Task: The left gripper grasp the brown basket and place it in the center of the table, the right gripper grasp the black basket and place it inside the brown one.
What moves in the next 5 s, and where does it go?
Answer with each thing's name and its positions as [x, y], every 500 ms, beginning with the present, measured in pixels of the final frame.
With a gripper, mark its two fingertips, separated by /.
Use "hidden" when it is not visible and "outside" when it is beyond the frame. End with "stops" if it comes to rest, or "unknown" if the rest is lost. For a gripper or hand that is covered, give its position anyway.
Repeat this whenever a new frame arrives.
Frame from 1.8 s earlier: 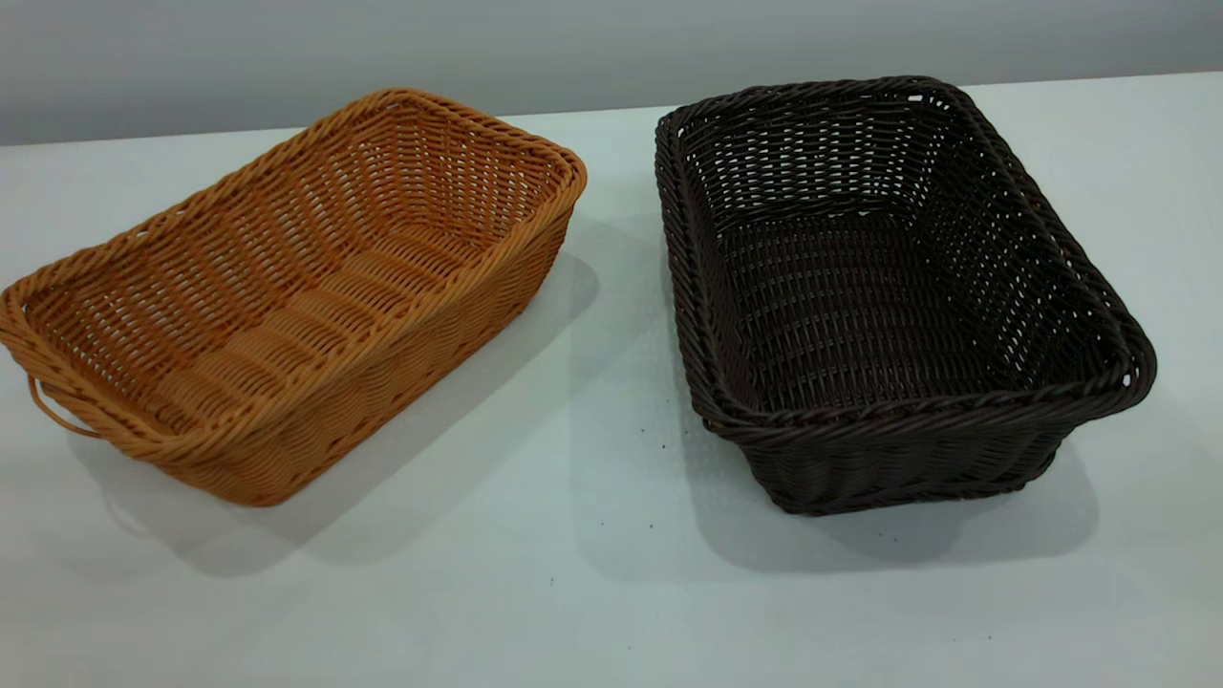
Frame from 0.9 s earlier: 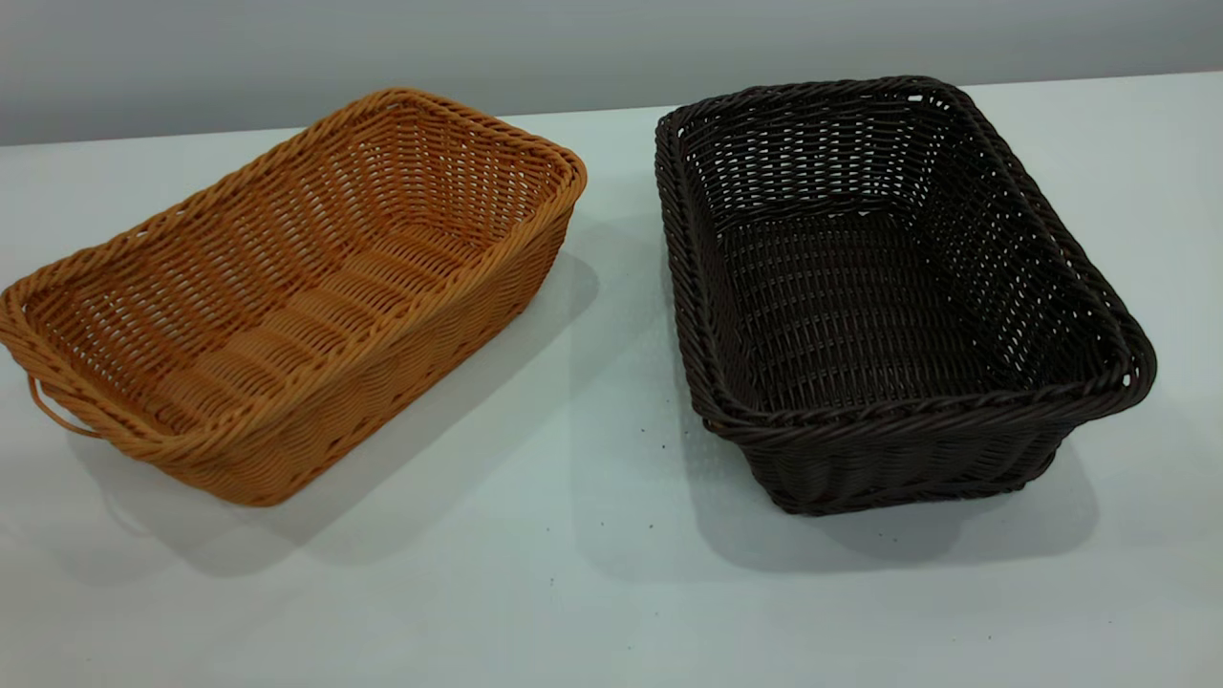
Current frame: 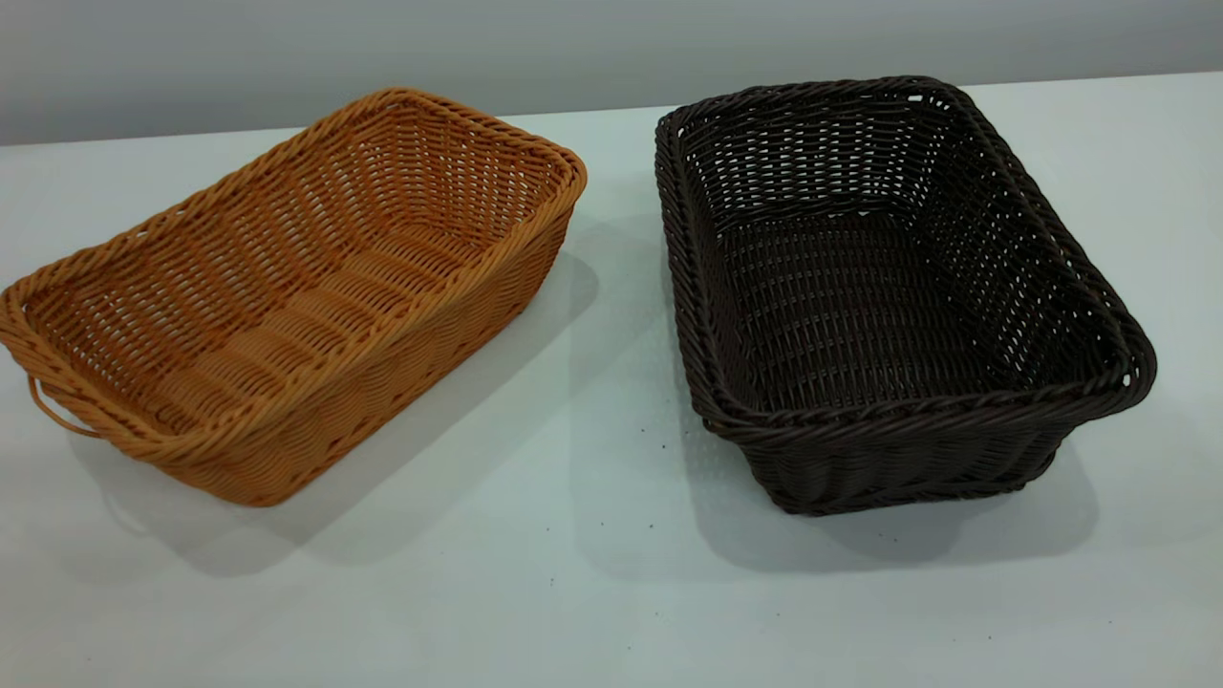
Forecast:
robot's left gripper: outside outside outside outside outside outside/[22, 58] outside/[35, 46] outside/[51, 28] [5, 10]/[58, 19] [11, 15]/[63, 24] [15, 8]/[67, 14]
robot's right gripper: outside outside outside outside outside [1094, 145]/[1129, 231] [868, 319]/[908, 400] [849, 398]/[890, 476] [846, 473]/[887, 547] [857, 444]/[894, 513] [875, 440]/[911, 506]

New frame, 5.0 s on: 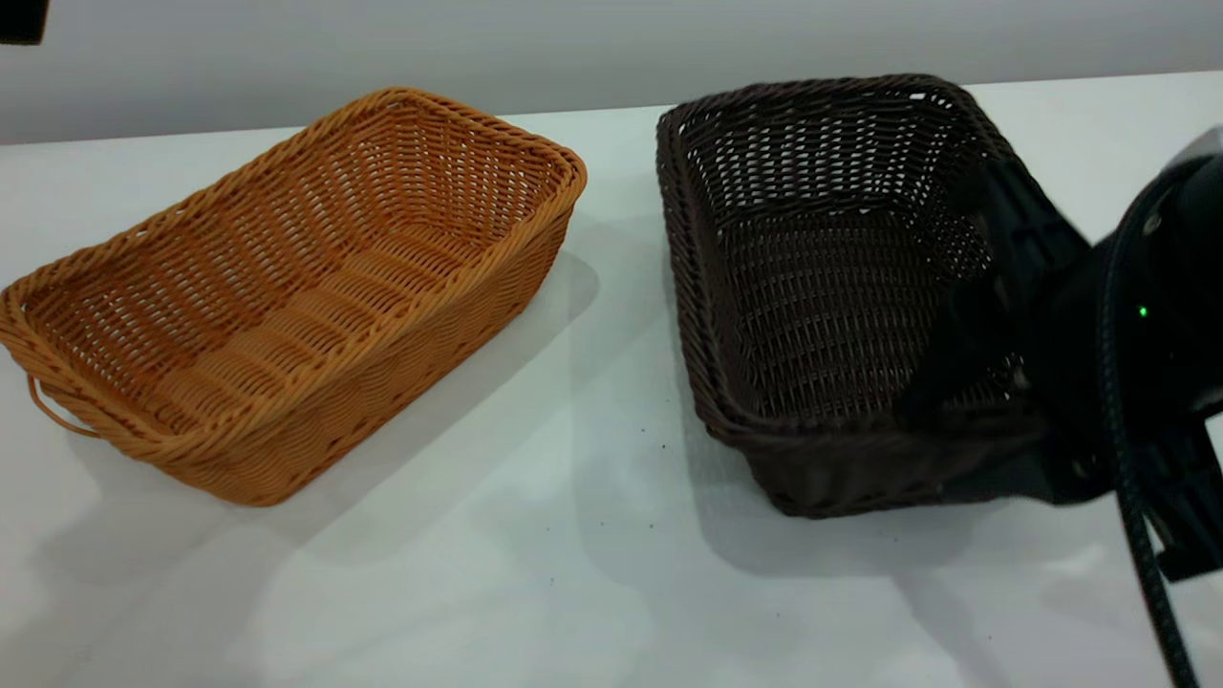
brown wicker basket: [298, 296] [298, 296] [298, 296] [298, 296] [298, 296] [298, 296] [298, 296] [298, 296] [298, 296] [298, 296] [335, 299]
black wicker basket: [892, 296] [892, 290] [889, 289] [873, 279] [860, 271] [851, 266] [853, 228] [868, 152] [927, 86] [885, 60] [855, 40]
robot's left gripper: [15, 8]/[67, 14] [22, 11]/[74, 18] [27, 13]/[78, 21] [28, 13]/[79, 20] [31, 18]/[81, 26] [32, 23]/[82, 30] [34, 22]/[83, 30] [65, 79]/[117, 83] [241, 235]/[290, 251] [330, 335]/[377, 369] [388, 312]/[434, 348]
robot's right gripper: [875, 451]/[912, 517] [882, 454]/[918, 517] [900, 429]/[927, 493] [850, 413]/[880, 474] [857, 444]/[882, 503] [859, 444]/[874, 490] [863, 454]/[873, 474] [910, 328]/[919, 349] [1006, 227]/[1018, 246] [980, 174]/[994, 192] [979, 179]/[994, 196]

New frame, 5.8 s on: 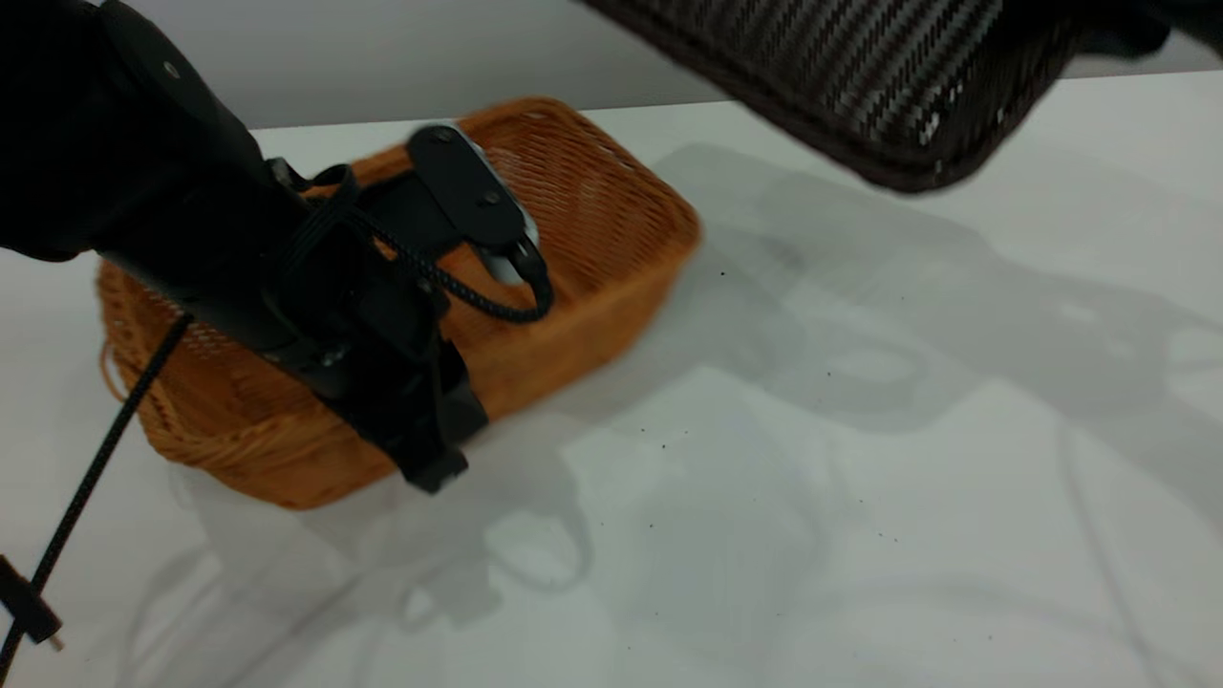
brown wicker basket: [397, 304] [567, 405] [596, 428] stops
black wicker basket: [812, 10] [812, 0] [831, 6] [813, 9] [803, 19] [741, 57] [595, 138] [492, 212] [526, 260] [559, 308] [579, 336]
robot's left gripper: [466, 425]/[473, 437] [571, 596]/[573, 613] [592, 633]/[593, 651] [592, 578]/[599, 623] [621, 461]/[639, 563] outside/[729, 104] outside stops
robot's right gripper: [930, 72]/[946, 87] outside [953, 15]/[968, 29] [945, 20]/[961, 35] [945, 35]/[961, 50] [928, 54]/[944, 69] [800, 165]/[817, 178] [726, 307]/[746, 314] [746, 316]/[765, 320] [752, 325]/[770, 328] [756, 328]/[775, 331]

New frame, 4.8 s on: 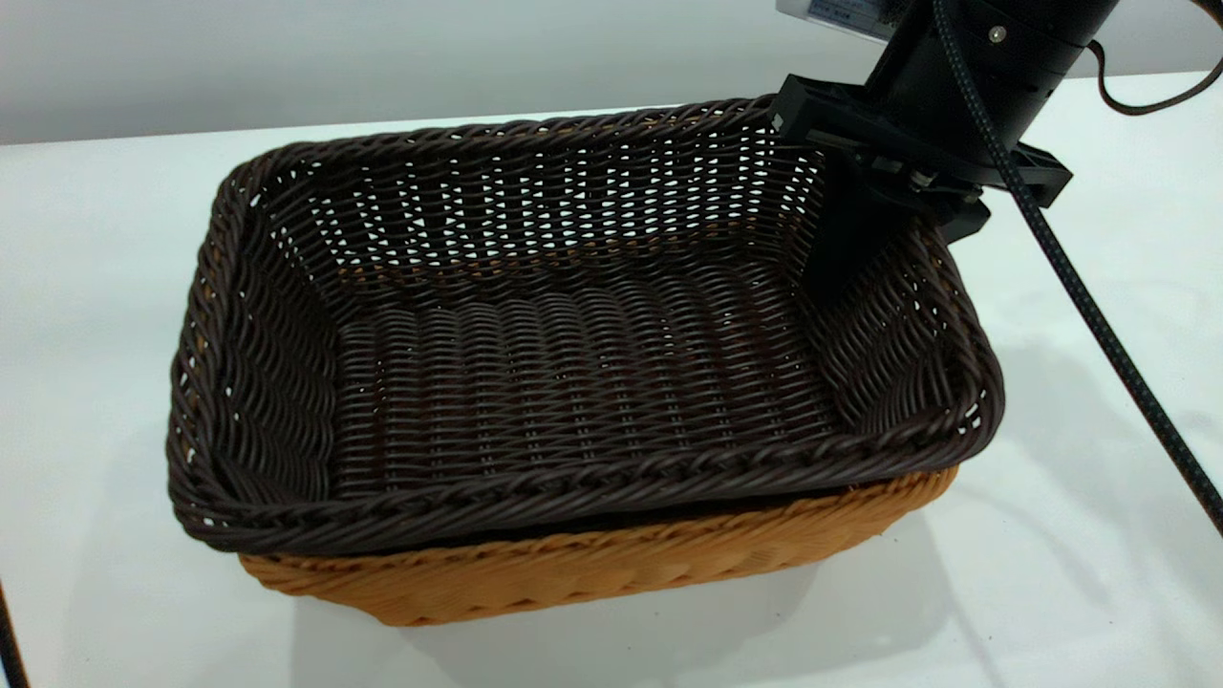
black wicker basket: [579, 336] [572, 333] [570, 352] stops
robot's right gripper: [757, 328]/[776, 332] [748, 315]/[766, 318] [713, 326]/[788, 344] [711, 251]/[797, 267] [718, 61]/[774, 74] outside outside stops

